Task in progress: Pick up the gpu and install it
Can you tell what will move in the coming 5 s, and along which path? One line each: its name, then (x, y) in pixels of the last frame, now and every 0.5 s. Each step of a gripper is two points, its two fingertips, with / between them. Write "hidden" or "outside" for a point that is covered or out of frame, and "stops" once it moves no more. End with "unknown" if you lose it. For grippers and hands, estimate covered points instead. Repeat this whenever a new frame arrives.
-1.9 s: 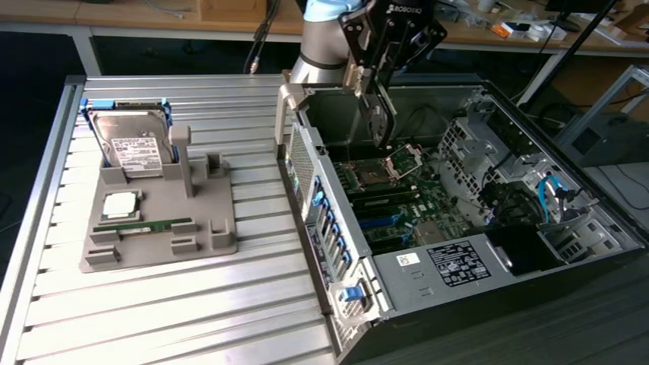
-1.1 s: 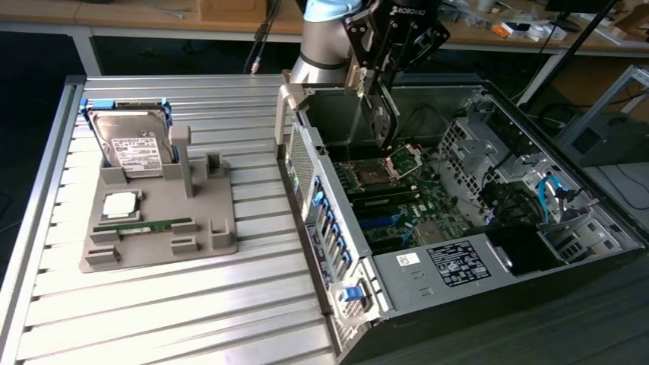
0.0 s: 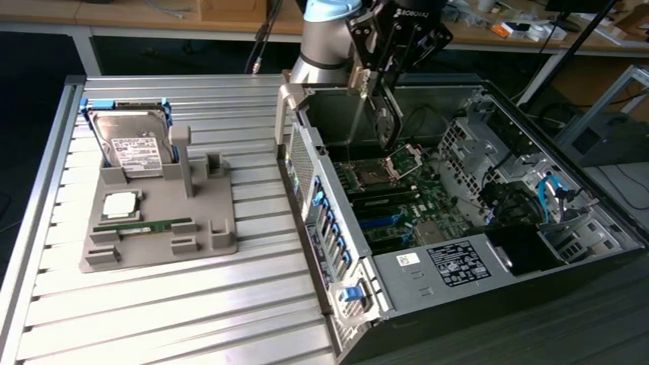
graphics card with black fan: (380, 107) (382, 108) (383, 108) (385, 108) (386, 109) (388, 109) (389, 109) (391, 110) stops
gripper: (384, 91)/(373, 91) (385, 92)/(374, 92) (387, 92)/(376, 92) (388, 93)/(377, 93) (390, 93)/(379, 93) (392, 94)/(381, 94) (394, 95)/(383, 94) (395, 95)/(384, 95) (396, 96)/(385, 96) stops

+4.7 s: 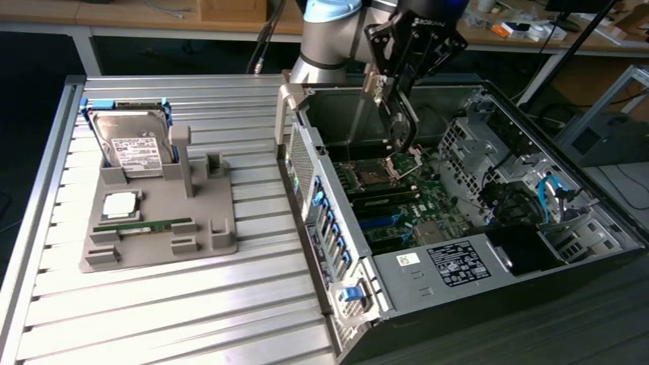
graphics card with black fan: (394, 112) (396, 112) (398, 112) (400, 113) (401, 113) (402, 113) (404, 114) (405, 114) stops
gripper: (399, 96)/(388, 96) (401, 97)/(390, 97) (402, 97)/(391, 97) (403, 98)/(393, 98) (405, 98)/(394, 98) (406, 99)/(396, 99) (408, 100)/(397, 100) (409, 100)/(398, 100) stops

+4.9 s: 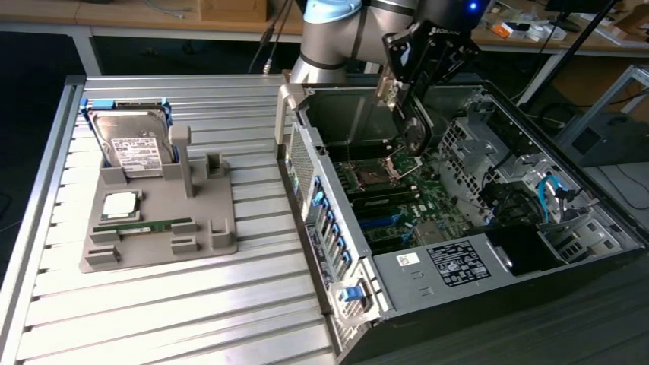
graphics card with black fan: (409, 115) (411, 115) (413, 116) (414, 116) (416, 117) (417, 117) (418, 117) (419, 118) stops
gripper: (413, 101)/(403, 101) (415, 102)/(405, 102) (417, 103)/(407, 103) (419, 103)/(408, 103) (420, 104)/(410, 104) (421, 104)/(411, 104) (423, 104)/(412, 105) (424, 105)/(414, 105) (426, 106)/(416, 106) stops

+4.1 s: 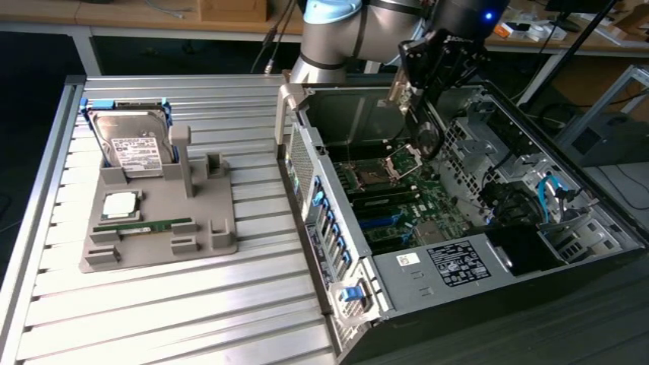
graphics card with black fan: (421, 119) (422, 119) (424, 119) (425, 119) (427, 120) (428, 120) (430, 120) (431, 121) stops
gripper: (426, 106)/(416, 106) (428, 106)/(418, 106) (430, 107)/(420, 107) (432, 107)/(422, 107) (433, 108)/(423, 108) (435, 108)/(425, 108) (437, 109)/(427, 109) (439, 109)/(429, 109) stops

